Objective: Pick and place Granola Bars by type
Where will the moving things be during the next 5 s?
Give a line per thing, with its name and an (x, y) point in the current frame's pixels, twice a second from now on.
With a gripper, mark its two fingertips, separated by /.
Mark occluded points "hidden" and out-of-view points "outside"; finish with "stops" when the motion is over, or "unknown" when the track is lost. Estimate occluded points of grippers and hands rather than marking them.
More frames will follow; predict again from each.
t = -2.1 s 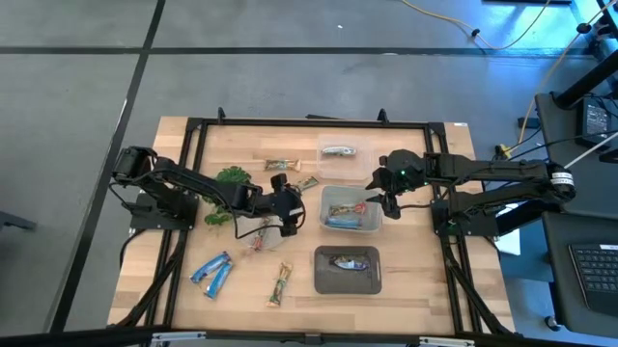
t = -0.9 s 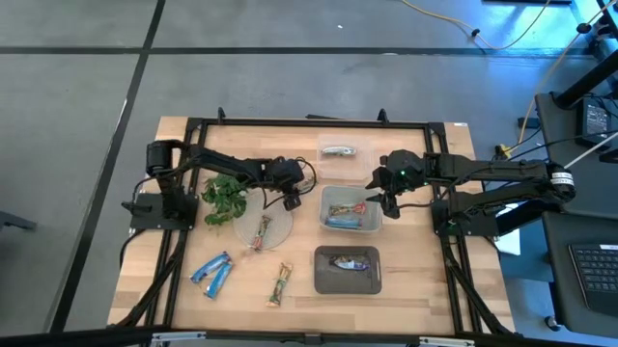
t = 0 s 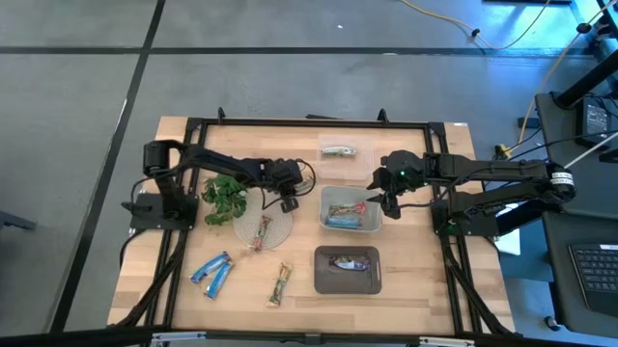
green and red granola bar: (298, 185) (318, 174) (336, 198) (341, 205) (341, 205) (347, 205) stops
robot's left gripper: (296, 188)/(297, 192) (313, 178)/(314, 182) (335, 202)/(334, 206) (334, 206)/(333, 210) (334, 205)/(334, 211) (308, 200)/(308, 210) (275, 224)/(277, 234) (244, 249)/(250, 259) (214, 251)/(224, 264) (202, 255)/(214, 267) (202, 259)/(213, 269)

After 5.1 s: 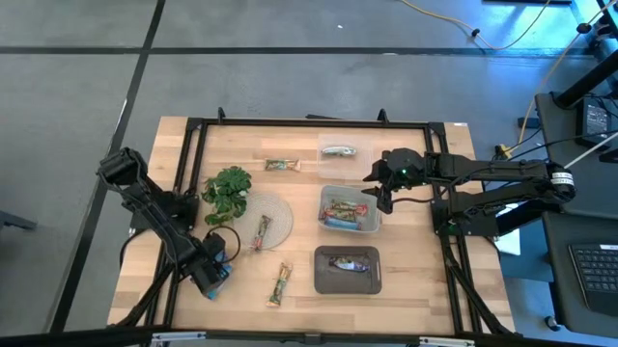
blue and purple granola bar: (210, 267) (228, 246) (246, 225) (293, 208) (319, 200) (323, 199) (323, 201) (330, 214) (341, 235) (348, 261) (347, 271)
robot's left gripper: (203, 260)/(213, 269) (210, 262)/(213, 265) (247, 234)/(248, 236) (296, 204)/(297, 207) (327, 201)/(327, 205) (328, 199)/(329, 202) (328, 198)/(329, 203) (324, 207)/(324, 219) (300, 220)/(299, 231) (297, 235)/(294, 246) (297, 237)/(294, 248)
robot's right gripper: (362, 191)/(364, 181) (362, 191)/(364, 181) (358, 191)/(359, 180) (349, 203)/(346, 191) (328, 211)/(326, 198) (322, 211)/(320, 200) (322, 209)/(321, 203) (328, 212)/(327, 206) (354, 249)/(352, 244) (360, 264)/(358, 259) (359, 267)/(358, 260)

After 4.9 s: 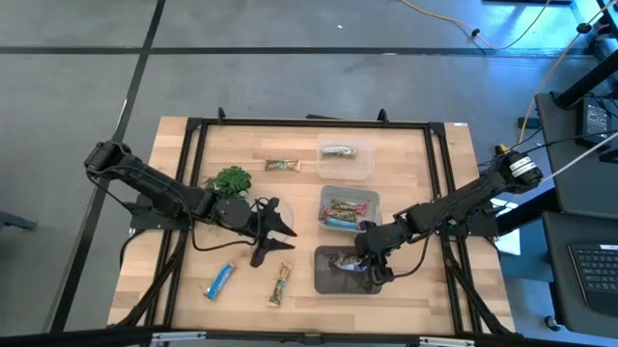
blue and purple granola bar: (348, 268) (343, 281) stops
light blue granola bar: (219, 280) (219, 280) (219, 280) (219, 280) (216, 287) (215, 289) (215, 289) (215, 288) (245, 277) (299, 232) (308, 224)
robot's left gripper: (297, 236)/(294, 247) (297, 237)/(292, 254) (273, 242)/(274, 257) (241, 256)/(249, 267) (220, 272)/(232, 282) (211, 280)/(223, 289) (212, 281)/(222, 290) (218, 283)/(221, 286) (251, 273)/(253, 276) (304, 231)/(304, 235) (317, 222)/(316, 226)
robot's right gripper: (359, 266)/(358, 261) (360, 269)/(357, 258) (360, 269)/(357, 257) (360, 268)/(356, 256) (358, 265)/(355, 253) (358, 265)/(355, 253) (358, 265)/(355, 253) (359, 266)/(356, 255) (358, 265)/(354, 253) (343, 237)/(342, 224) (329, 227)/(328, 209)

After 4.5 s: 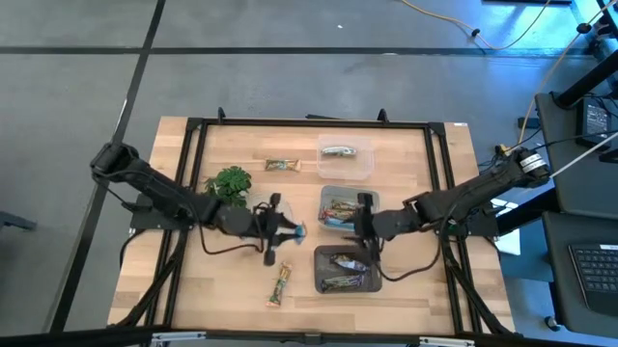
light blue granola bar: (299, 232) (308, 224) (316, 216) (316, 216) (317, 215) (319, 200) (330, 172) (342, 151) (343, 150) (341, 155) (340, 158)
robot's left gripper: (304, 231)/(304, 235) (317, 222)/(316, 226) (322, 215)/(322, 219) (322, 215)/(322, 219) (323, 212)/(322, 221) (319, 189)/(321, 202) (315, 186)/(318, 198) (305, 166)/(309, 174) (299, 157)/(304, 165) (295, 156)/(299, 163) (290, 146)/(294, 153)
robot's right gripper: (343, 237)/(342, 224) (329, 227)/(328, 209) (320, 228)/(320, 206) (318, 223)/(318, 211) (318, 219)/(318, 215) (323, 208)/(323, 204) (339, 180)/(340, 176) (351, 158)/(353, 155) (351, 160)/(353, 157) stops

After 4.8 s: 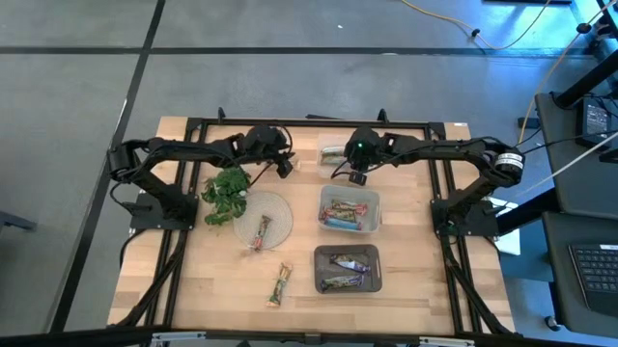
green and orange granola bar: (282, 165) (282, 165) (282, 165) (282, 165) (282, 165) (282, 163) (286, 159) (306, 157) (316, 164) (319, 172) (319, 173)
robot's left gripper: (290, 148)/(295, 154) (287, 149)/(293, 157) (284, 152)/(291, 164) (282, 157)/(287, 169) (280, 162)/(284, 173) (281, 165)/(283, 170) (288, 163)/(289, 166) (307, 159)/(307, 162) (311, 167)/(311, 170) (313, 175)/(313, 178) (313, 176)/(313, 180)
robot's right gripper: (349, 162)/(352, 155) (349, 163)/(352, 155) (346, 161)/(350, 153) (346, 161)/(350, 152) (346, 161)/(350, 152) (346, 161)/(350, 152) (346, 161)/(349, 152) (336, 160)/(339, 151) (322, 169)/(324, 151) (318, 180)/(318, 160) (319, 182)/(318, 169)

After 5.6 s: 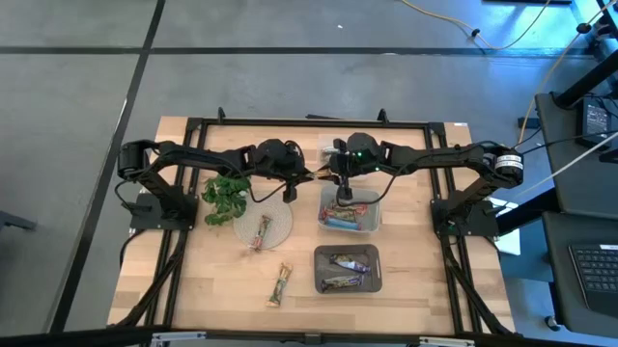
green and orange granola bar: (319, 173) (326, 169) (334, 164) (340, 160) (341, 159) (342, 160) (342, 163) stops
robot's left gripper: (313, 175)/(313, 179) (312, 172)/(313, 181) (298, 164)/(301, 177) (289, 172)/(293, 183) (280, 190)/(285, 200) (279, 210)/(283, 220) (276, 219)/(280, 229) (262, 220)/(269, 229) (260, 225)/(267, 234) stops
robot's right gripper: (319, 179)/(319, 173) (321, 176)/(321, 170) (333, 164)/(334, 158) (344, 167)/(345, 161) (343, 167)/(345, 161) (343, 168)/(345, 160) (352, 158)/(356, 147) stops

